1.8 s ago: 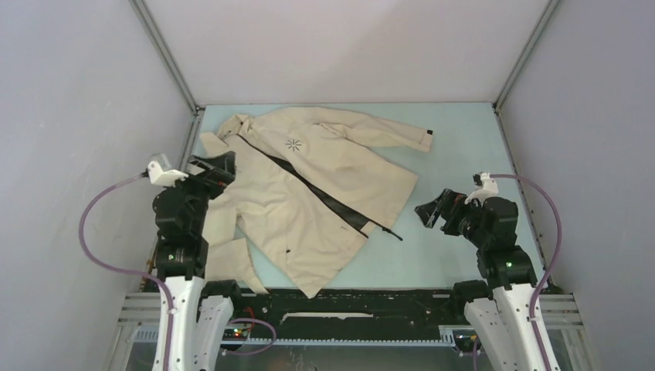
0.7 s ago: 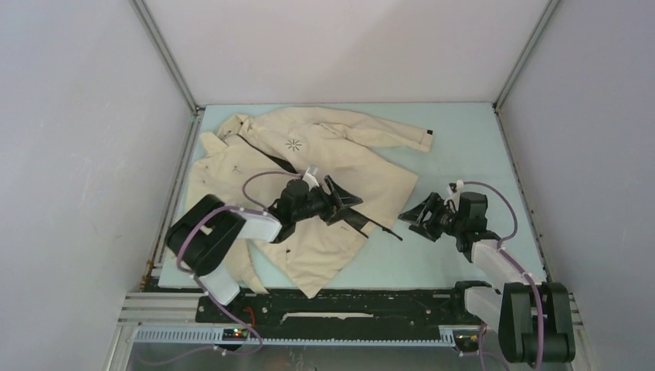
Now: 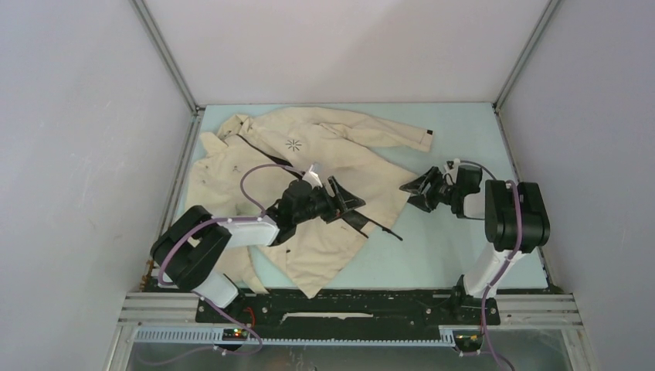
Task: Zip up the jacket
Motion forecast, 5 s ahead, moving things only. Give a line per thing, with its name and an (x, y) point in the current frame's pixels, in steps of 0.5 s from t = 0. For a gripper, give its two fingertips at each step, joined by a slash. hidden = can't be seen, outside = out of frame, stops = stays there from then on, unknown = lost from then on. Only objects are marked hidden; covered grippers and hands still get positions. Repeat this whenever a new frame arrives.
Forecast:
robot's left gripper: (351, 211)/(364, 202) (348, 211)/(361, 203) (351, 214)/(359, 205) (356, 218)/(364, 206) (360, 222)/(371, 212) (369, 224)/(374, 212) (370, 214)/(372, 210) stops
robot's right gripper: (401, 187)/(407, 198) (392, 199)/(395, 205) (383, 206)/(385, 211) (383, 202)/(383, 202) (383, 201)/(383, 201) (380, 198)/(380, 198) (380, 201)/(380, 201) (380, 212)/(380, 216) (375, 222)/(376, 225) stops

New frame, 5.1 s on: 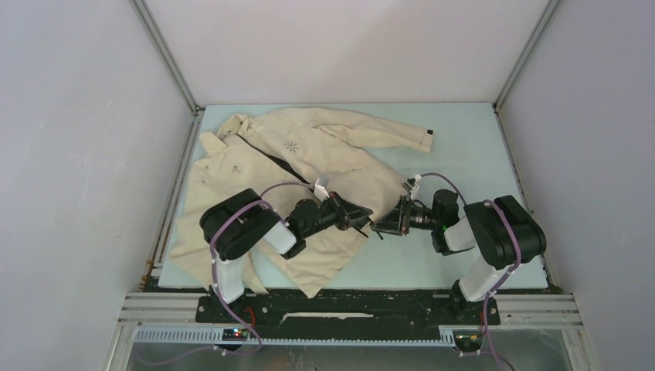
robot's right gripper: (371, 225)/(372, 226) (372, 227)/(372, 228) (375, 224)/(375, 225) (374, 225)/(376, 226) (370, 225)/(374, 223) (372, 227)/(374, 226) (374, 226)/(374, 226) (372, 227)/(376, 225) (370, 244)/(375, 242) (369, 229)/(374, 228) (373, 219)/(376, 220)

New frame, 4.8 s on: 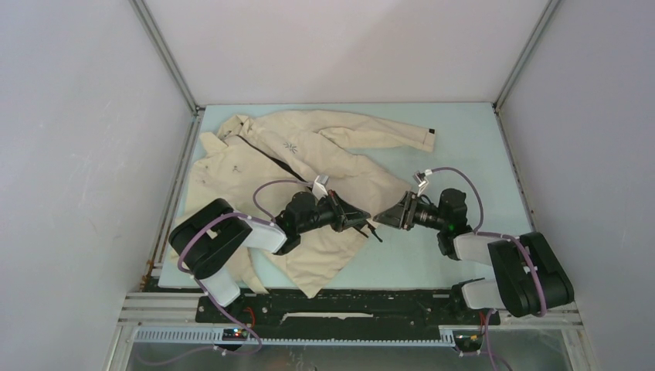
robot's left gripper: (370, 215)/(370, 215) (369, 216)/(369, 216) (368, 218)/(368, 218) (358, 223)/(366, 218) (331, 233)/(347, 241) (357, 220)/(365, 229) (359, 235)/(361, 244) (353, 220)/(355, 234) (353, 223)/(354, 234) (353, 230)/(353, 231) (348, 227)/(348, 227)
robot's right gripper: (374, 217)/(377, 217) (372, 217)/(373, 217) (370, 220)/(370, 219) (371, 218)/(371, 218) (373, 208)/(373, 208) (378, 198)/(378, 198) (384, 196)/(384, 196) (387, 196)/(387, 196) (387, 196)/(387, 196) (387, 195)/(387, 195) (379, 199)/(379, 199)

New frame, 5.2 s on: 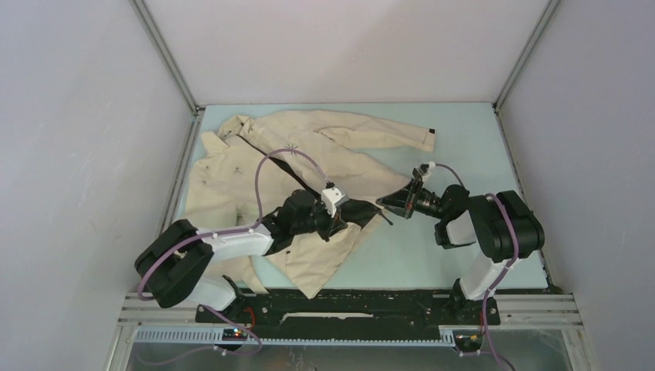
robot's right gripper: (376, 200)/(376, 200) (371, 204)/(371, 204) (371, 203)/(371, 203) (368, 207)/(368, 207) stops

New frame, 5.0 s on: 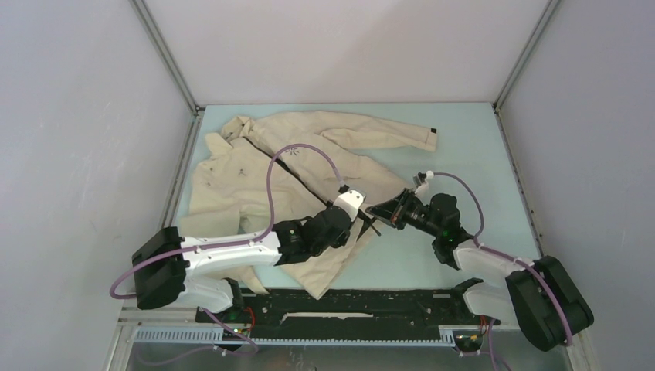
robot's left gripper: (348, 220)/(348, 220) (349, 220)/(349, 220) (349, 220)/(349, 220) (350, 221)/(350, 221) (351, 224)/(351, 224) (352, 226)/(352, 226) (355, 226)/(355, 226) (359, 223)/(359, 223) (358, 224)/(358, 224) (350, 217)/(361, 229) (357, 219)/(369, 228)

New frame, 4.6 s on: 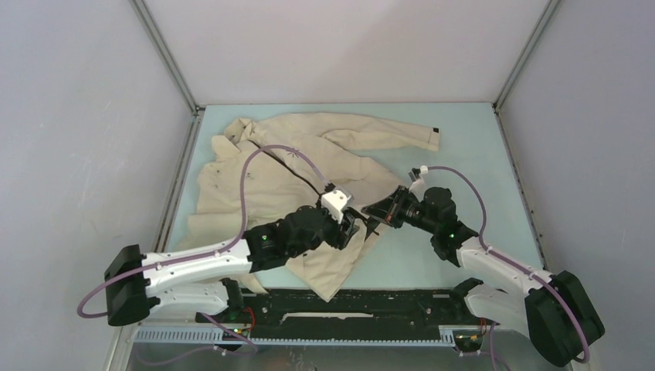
robot's left gripper: (344, 215)/(358, 227) (359, 221)/(371, 231) (352, 212)/(362, 221) (352, 213)/(362, 221) (353, 220)/(358, 224) (358, 226)/(358, 226) (359, 226)/(359, 226) (360, 226)/(360, 226) (359, 226)/(359, 226) (360, 228)/(360, 228) (369, 233)/(369, 233)
robot's right gripper: (363, 210)/(363, 210) (364, 210)/(364, 210) (364, 210)/(364, 210) (364, 210)/(364, 210) (364, 210)/(364, 210) (363, 211)/(363, 211) (363, 211)/(366, 214) (365, 221)/(369, 222) (364, 225)/(368, 225) (364, 228)/(369, 228) (368, 236)/(376, 237)

